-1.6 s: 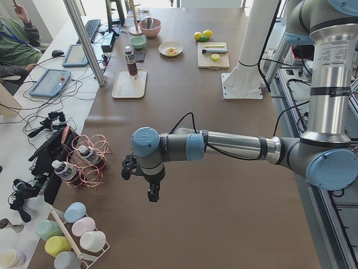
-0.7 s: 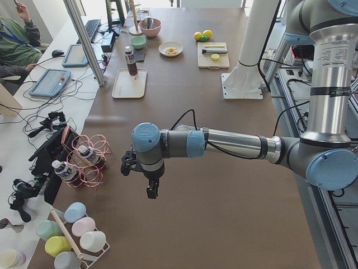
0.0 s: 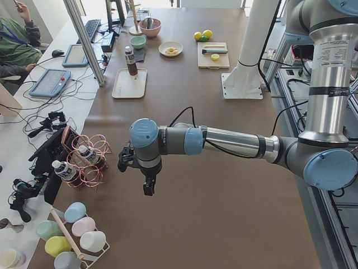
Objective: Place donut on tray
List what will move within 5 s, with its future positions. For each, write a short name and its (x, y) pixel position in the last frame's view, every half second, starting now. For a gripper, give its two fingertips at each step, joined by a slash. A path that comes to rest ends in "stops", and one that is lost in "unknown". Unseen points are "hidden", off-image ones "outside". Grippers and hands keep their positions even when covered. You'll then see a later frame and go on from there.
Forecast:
white plate: (171, 49) (171, 49) (171, 49) (171, 49) (171, 49) (171, 49) (171, 49) (171, 49) (172, 50) (170, 56) (167, 64)
yellow glazed donut: (172, 50) (172, 50) (172, 50) (172, 50) (172, 50) (172, 50) (172, 51) (173, 51) (173, 51) (171, 58) (168, 66)
robot's left gripper: (152, 193)/(157, 172) (146, 190)/(152, 170) (139, 179)/(146, 160) (134, 170)/(141, 151) (133, 157)/(140, 139) (132, 153)/(139, 136) (132, 152)/(139, 135) (132, 152)/(139, 134) (133, 151)/(140, 133) (133, 148)/(140, 131) (134, 138)/(141, 121)
robot's right gripper: (172, 7)/(170, 2) (172, 7)/(170, 2) (170, 6)/(168, 2) (168, 9)/(166, 5) (167, 22)/(167, 18) (169, 40)/(170, 36) (171, 46)/(172, 42) (174, 45)/(175, 43) (174, 44)/(174, 44) (171, 46)/(171, 46) (167, 56)/(167, 56)

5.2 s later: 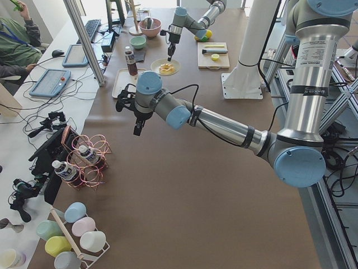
white plate: (166, 67) (175, 80) (176, 88) (176, 94) (176, 94) (175, 93) (175, 93) (174, 93) (172, 91) hidden hidden
yellow glazed donut: (167, 69) (174, 82) (175, 90) (176, 95) hidden hidden hidden hidden hidden hidden hidden
robot's left gripper: (137, 134)/(143, 118) (143, 128)/(148, 112) (149, 124)/(153, 108) (159, 125)/(163, 110) (169, 118)/(171, 108) (170, 115)/(172, 105) (171, 111)/(171, 109) (171, 110)/(171, 109) (168, 109)/(168, 108) (160, 108)/(160, 108) (144, 99)/(144, 98)
robot's right gripper: (168, 61)/(168, 60) (178, 74)/(178, 73) (182, 86)/(182, 85) (181, 89)/(181, 89) (181, 89)/(181, 88) (181, 89)/(181, 88) (181, 88)/(181, 88) (180, 87)/(180, 87) (175, 84)/(179, 82) (171, 73)/(176, 70) (164, 59)/(168, 55)

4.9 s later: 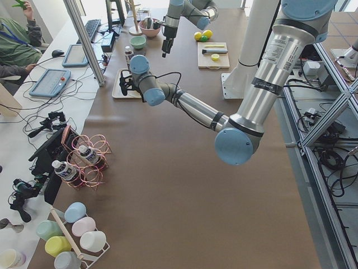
white plate: hidden hidden (120, 72) (123, 75) (126, 79) (130, 83) stops
yellow glazed donut: hidden hidden (122, 73) (125, 76) (128, 80) (131, 84) stops
robot's left gripper: (147, 100)/(147, 100) (137, 91)/(136, 91) (131, 80)/(131, 80) (131, 85)/(131, 85) (138, 87)/(137, 86) (141, 91)/(138, 83) (144, 105)/(142, 93) (137, 136)/(140, 122) (133, 176)/(141, 160) (149, 200)/(154, 179) (155, 202)/(160, 181)
robot's right gripper: (165, 62)/(169, 58) (158, 49)/(160, 45) (158, 38)/(159, 33) (160, 33)/(159, 27) (161, 31)/(160, 25) (161, 30)/(161, 25) (162, 24)/(161, 18) (165, 12)/(164, 7) (171, 5)/outside (176, 5)/outside (176, 5)/(175, 0)

